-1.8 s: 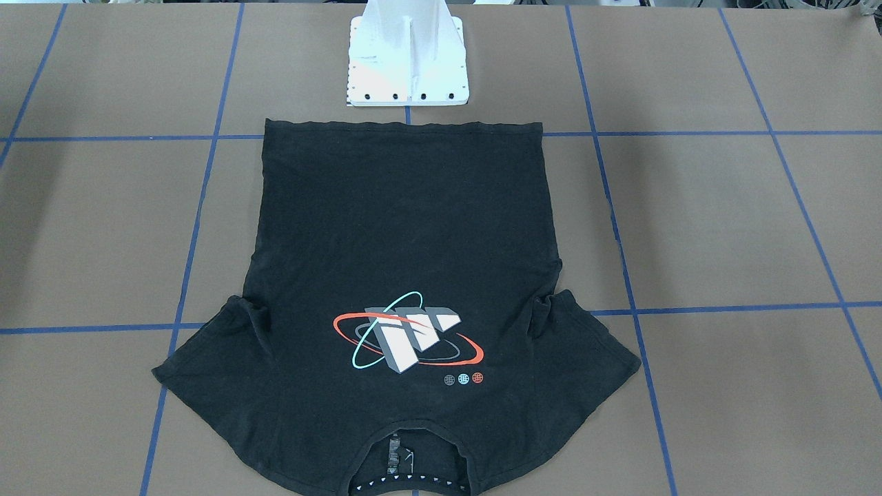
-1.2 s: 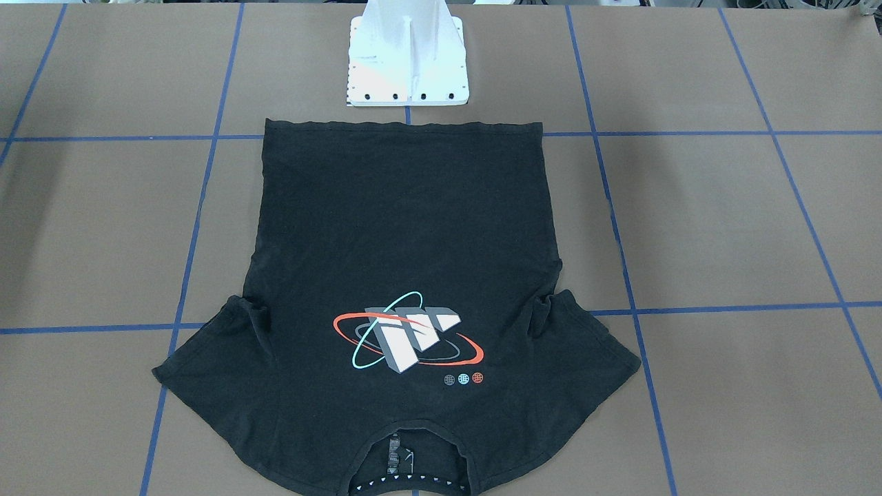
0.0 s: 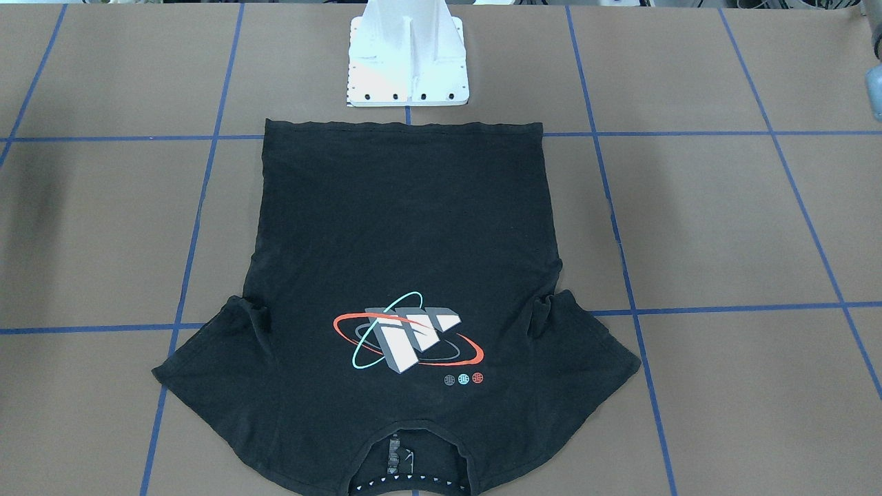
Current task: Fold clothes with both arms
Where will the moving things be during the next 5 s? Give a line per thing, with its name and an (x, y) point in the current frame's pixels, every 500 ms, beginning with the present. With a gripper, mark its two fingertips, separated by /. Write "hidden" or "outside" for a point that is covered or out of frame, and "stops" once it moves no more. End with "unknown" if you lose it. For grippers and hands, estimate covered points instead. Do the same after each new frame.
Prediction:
robot's left gripper: outside (846, 337)/(779, 312) (735, 366)/(679, 355) (681, 375)/(631, 370) (654, 374)/(620, 370) (646, 374)/(626, 371) stops
robot's right gripper: outside outside (14, 297)/outside (27, 296)/outside stops

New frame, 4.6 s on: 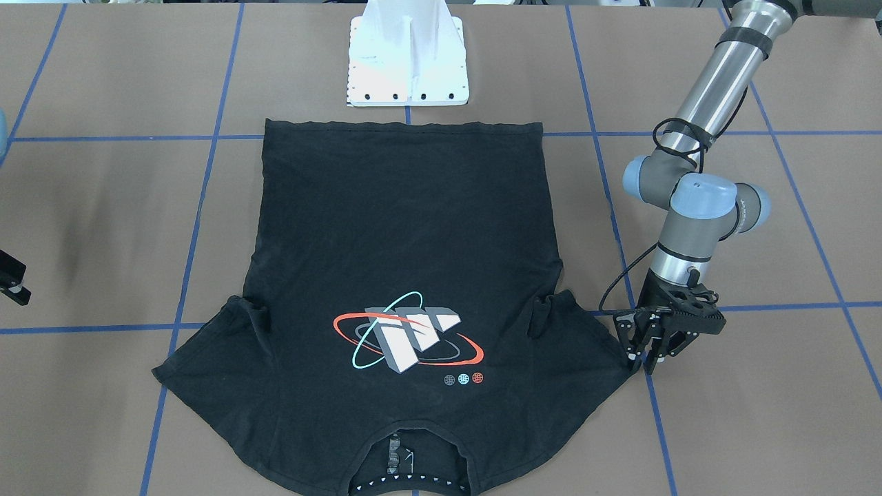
robot's left gripper: (646, 372)/(630, 370) (643, 372)/(630, 370) (635, 370)/(635, 370) (621, 370)/(621, 370) (566, 369)/(566, 369) (484, 361)/(484, 361) (462, 362)/(462, 362) (477, 358)/(442, 356) (484, 354)/(435, 350) stops
robot's right gripper: (26, 301)/outside (24, 302)/outside (24, 302)/outside (24, 302)/outside (24, 301)/outside (25, 301)/outside (26, 301)/outside (68, 322)/(4, 333) (162, 365)/(105, 373) (175, 369)/(128, 375) (181, 369)/(148, 373)

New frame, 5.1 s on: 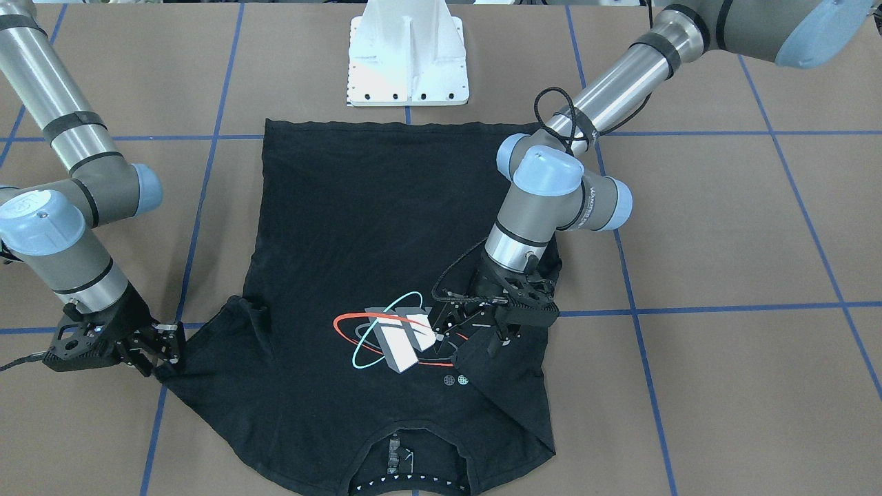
robot's left gripper: (488, 355)/(439, 351) (491, 355)/(442, 351) (500, 357)/(449, 348) (511, 353)/(460, 342) (511, 352)/(460, 341) (510, 352)/(460, 341) (513, 348)/(462, 337) (550, 302)/(503, 290) (549, 205)/(508, 196) (552, 152)/(514, 146) (546, 135)/(510, 129)
robot's right gripper: (180, 369)/(150, 373) (167, 372)/(166, 372) (188, 380)/(187, 380) (274, 377)/(273, 377) (333, 375)/(332, 375) (351, 380)/(345, 380) (367, 363)/(316, 361) (295, 279)/(242, 280) (260, 201)/(211, 201) (257, 159)/(209, 160) (257, 153)/(209, 154)

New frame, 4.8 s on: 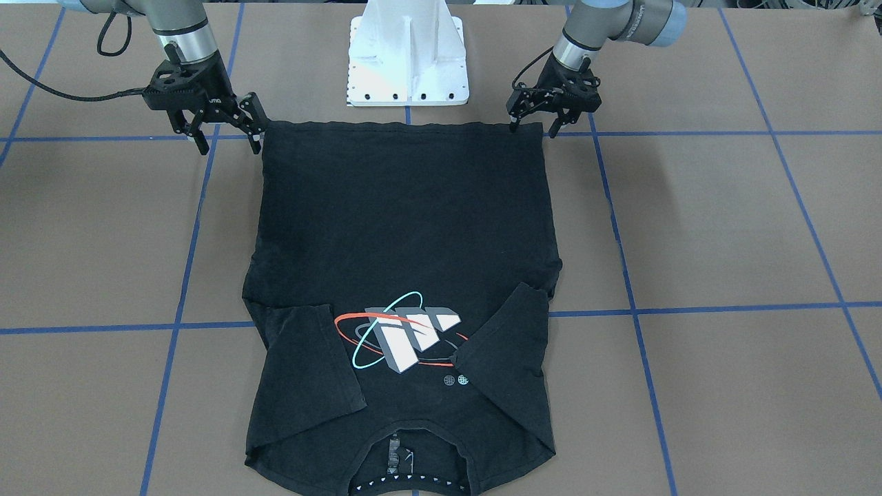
robot's left gripper: (548, 138)/(512, 133) (540, 133)/(511, 128) (526, 131)/(522, 130) (523, 125)/(522, 124) stops
robot's right gripper: (257, 154)/(209, 155) (258, 153)/(210, 154) (260, 152)/(212, 153) (270, 146)/(224, 146) (273, 133)/(230, 132) (280, 124)/(247, 123) (278, 121)/(257, 121) (277, 123)/(258, 123) stops

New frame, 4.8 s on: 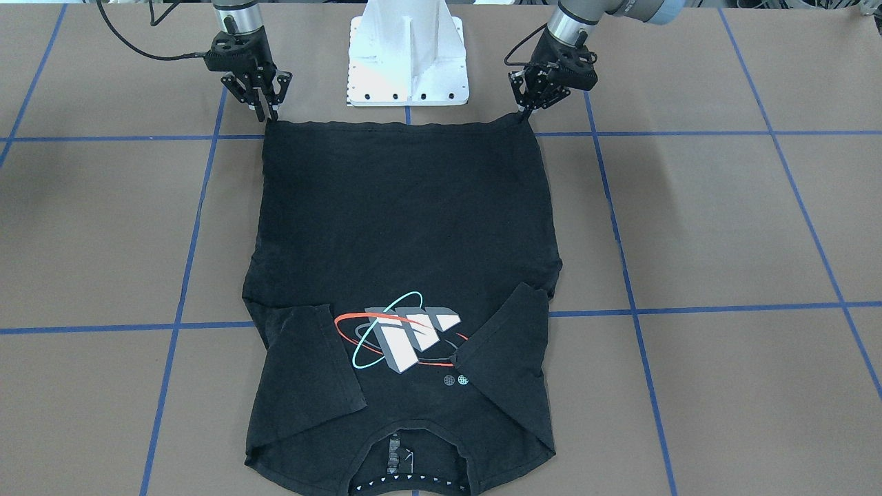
black printed T-shirt: (402, 309) (403, 306) (403, 304) (404, 302) (408, 266) (412, 230) (415, 205) (414, 230) (415, 247) (416, 265) (418, 281)
robot's left gripper: (520, 123)/(518, 123) (520, 123)/(518, 122) (520, 121)/(518, 121) (531, 107)/(530, 106) (549, 58)/(547, 58) (537, 16)/(535, 15) (518, 6)/(516, 6) (530, 108)/(528, 107) (567, 160)/(565, 160) (573, 207)/(571, 207) (569, 264)/(567, 264)
robot's right gripper: (276, 122)/(264, 122) (274, 122)/(266, 122) (267, 126)/(266, 126) (261, 114)/(261, 114) (283, 49)/(283, 50) outside (259, 26)/(259, 26) (235, 62)/(234, 63) (241, 135)/(240, 135) (239, 170)/(238, 170) (253, 223)/(252, 223)

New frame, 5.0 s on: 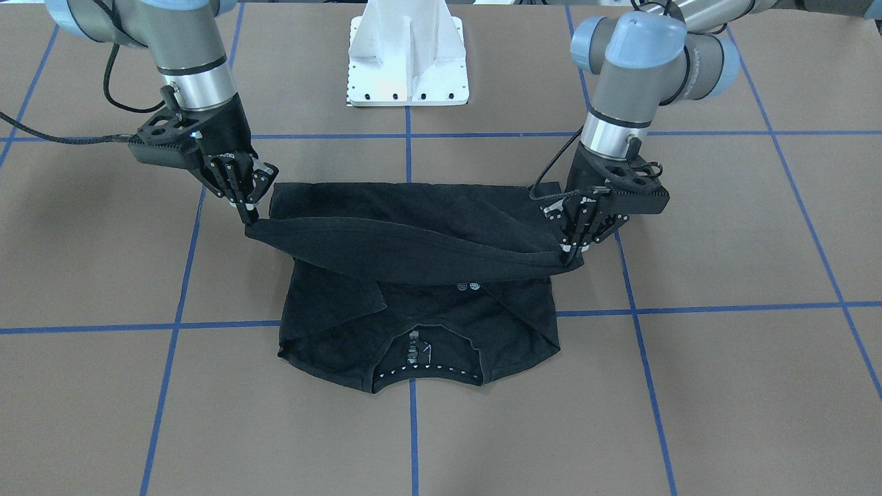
robot's left gripper: (569, 262)/(567, 262) (570, 305)/(568, 305) (574, 319)/(572, 319) (573, 323)/(571, 323) (580, 328)/(578, 328) (584, 330)/(582, 330) (584, 330)/(582, 330) (596, 328)/(561, 326) (608, 290)/(555, 279) (617, 256)/(570, 243) (588, 227)/(547, 214)
robot's right gripper: (252, 221)/(252, 221) (253, 273)/(253, 273) (252, 312)/(251, 311) (242, 324)/(241, 324) (238, 326)/(238, 326) (239, 327)/(238, 327) (238, 328)/(238, 328) (252, 333)/(235, 327) (279, 315)/(221, 305) (278, 293)/(219, 286) (280, 289)/(221, 283)

